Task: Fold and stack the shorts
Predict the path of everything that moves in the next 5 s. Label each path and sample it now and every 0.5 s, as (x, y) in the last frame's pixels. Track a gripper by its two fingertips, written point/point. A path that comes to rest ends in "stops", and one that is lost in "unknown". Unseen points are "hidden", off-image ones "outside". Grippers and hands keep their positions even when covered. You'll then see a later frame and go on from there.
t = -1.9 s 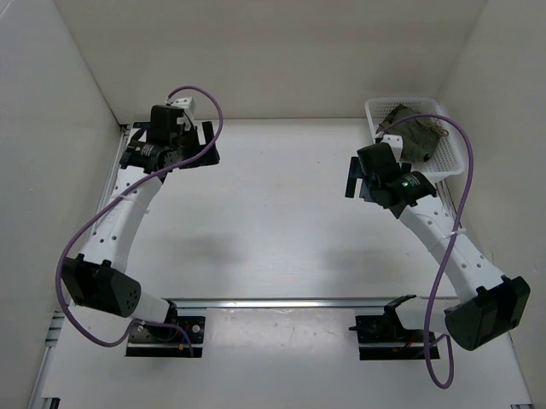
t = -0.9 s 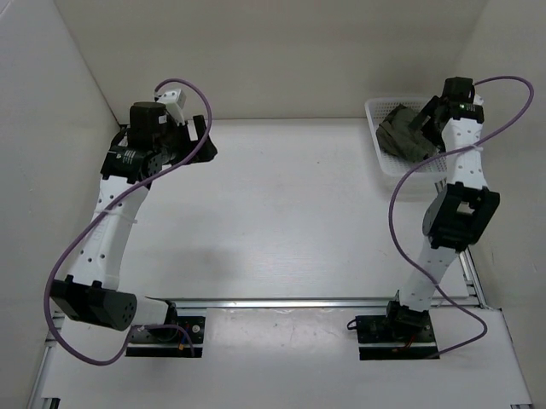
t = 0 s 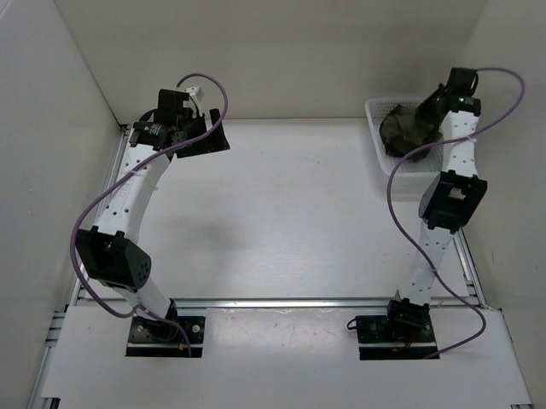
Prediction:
olive green shorts: (409, 130) (370, 115) (284, 222) (277, 232) (278, 232) (267, 168) (261, 164) (260, 195) (260, 195) (259, 191) (263, 178)
robot's left gripper: (201, 151)/(227, 146) (160, 146)/(189, 135) (179, 173)/(206, 164) (218, 269)/(244, 261) (238, 269)/(241, 268) (231, 157)/(231, 157) (234, 171)/(256, 166) (226, 181)/(230, 180) (180, 248)/(199, 229) (191, 234)/(191, 234) (176, 186)/(176, 186)
robot's right gripper: (416, 113)/(416, 113) (346, 74)/(346, 74) (305, 215)/(312, 215) (313, 235)/(335, 243) (302, 245)/(315, 249) (287, 151)/(287, 151) (323, 112)/(334, 113) (344, 195)/(355, 198) (323, 231)/(340, 244) (322, 223)/(322, 224) (333, 185)/(333, 185)

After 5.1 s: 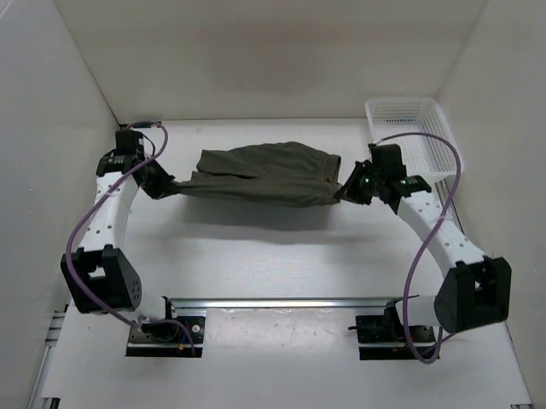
olive green shorts: (264, 176) (267, 186) (270, 197) (270, 196) (267, 177) (263, 168) (269, 194) (275, 220) stops
robot's left gripper: (177, 191)/(177, 191) (178, 224)/(195, 209) (181, 250)/(200, 233) (192, 235)/(192, 235) (184, 189)/(184, 189) (142, 123)/(142, 123) (119, 124)/(119, 124) (174, 143)/(193, 128) (204, 195)/(210, 193) (208, 243)/(220, 238) (202, 213)/(202, 213)
robot's right gripper: (337, 195)/(337, 195) (337, 217)/(352, 224) (330, 239)/(350, 253) (331, 243)/(335, 247) (341, 196)/(341, 196) (366, 153)/(366, 153) (394, 169)/(394, 169) (339, 158)/(352, 162) (342, 193)/(364, 202) (339, 231)/(361, 243) (335, 235)/(353, 249)

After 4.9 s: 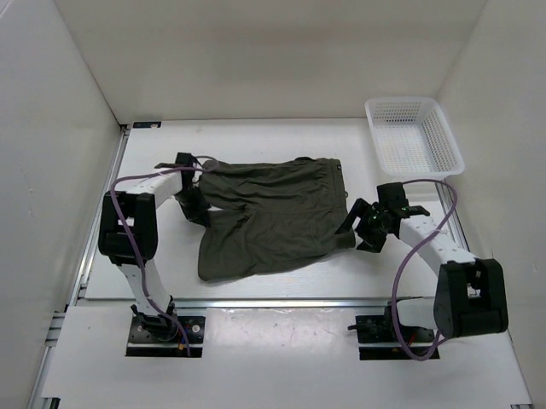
robot's left gripper: (208, 225)/(208, 225) (181, 215)/(204, 201) (187, 258)/(205, 245) (197, 183)/(209, 175) (214, 164)/(223, 159) (209, 173)/(224, 165) (222, 168)/(222, 168) (226, 150)/(226, 150) (215, 150)/(229, 135) (181, 179)/(197, 165) (191, 274)/(210, 256)
robot's right gripper: (337, 232)/(357, 246) (334, 238)/(349, 252) (343, 246)/(343, 246) (356, 210)/(360, 212) (335, 171)/(335, 171) (330, 162)/(333, 163) (331, 169)/(333, 170) (328, 170)/(330, 171) (318, 154)/(334, 161) (339, 170)/(356, 179) (340, 247)/(357, 258)

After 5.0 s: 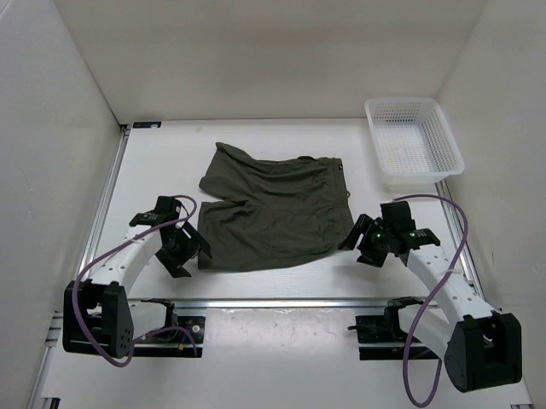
olive green shorts: (273, 212) (273, 210) (274, 208) (274, 203) (275, 198) (276, 192) (278, 188) (279, 189) (279, 204) (279, 219) (279, 221)
robot's left gripper: (191, 274)/(210, 256) (204, 262)/(204, 262) (203, 256)/(203, 256) (194, 246)/(194, 246) (196, 174)/(196, 174) (202, 144)/(214, 133) (188, 190)/(208, 174) (210, 204)/(212, 202) (201, 200)/(201, 200) (189, 235)/(207, 221) (182, 223)/(204, 206)
robot's right gripper: (340, 247)/(357, 258) (337, 243)/(350, 253) (343, 247)/(343, 247) (356, 255)/(356, 255) (358, 199)/(358, 199) (338, 154)/(349, 159) (340, 180)/(359, 190) (338, 199)/(353, 211) (336, 205)/(336, 205) (343, 237)/(359, 247) (346, 238)/(366, 252)

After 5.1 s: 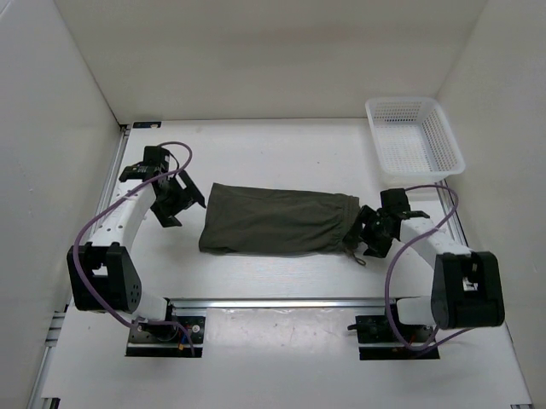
olive green shorts: (279, 221) (280, 219) (288, 214) (289, 214) (295, 216) (299, 218) (298, 216) (297, 216) (277, 216) (245, 225) (262, 220)
robot's left gripper: (182, 223)/(204, 206) (185, 225)/(207, 209) (208, 219)/(208, 219) (215, 218)/(215, 218) (218, 218)/(218, 218) (219, 217)/(219, 217) (219, 215)/(219, 215) (223, 213)/(223, 213) (227, 213)/(227, 213) (226, 214)/(226, 214) (221, 218)/(221, 218)
robot's right gripper: (345, 238)/(364, 251) (350, 236)/(350, 236) (364, 203)/(366, 203) (356, 195)/(357, 195) (363, 225)/(387, 233) (361, 228)/(381, 241) (366, 228)/(366, 228) (367, 212)/(368, 213) (327, 191)/(329, 191) (253, 199)/(254, 199) (316, 203)/(317, 202)

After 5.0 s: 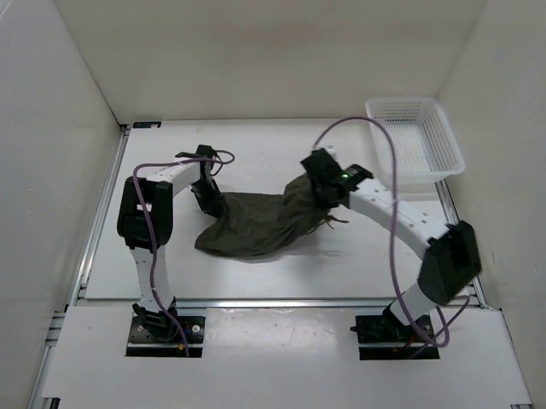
olive green shorts: (263, 220) (292, 222) (279, 223) (254, 226) (253, 225) (251, 225) (246, 225) (233, 226) (223, 227) (225, 228) (265, 228)
robot's left gripper: (221, 219)/(221, 219) (229, 225)/(229, 225) (230, 227)/(230, 227) (210, 225)/(211, 224) (219, 194)/(230, 190) (246, 203)/(258, 201) (235, 193)/(235, 193) (198, 221)/(219, 212) (212, 205)/(216, 203) (202, 235)/(203, 235) (234, 222)/(235, 222)
robot's right gripper: (323, 203)/(324, 203) (367, 216)/(368, 216) (320, 193)/(321, 193) (238, 215)/(263, 197) (316, 216)/(340, 213) (324, 213)/(349, 213) (329, 212)/(354, 213) (328, 213)/(353, 213) (268, 203)/(270, 202) (248, 231)/(248, 231) (296, 240)/(297, 240)

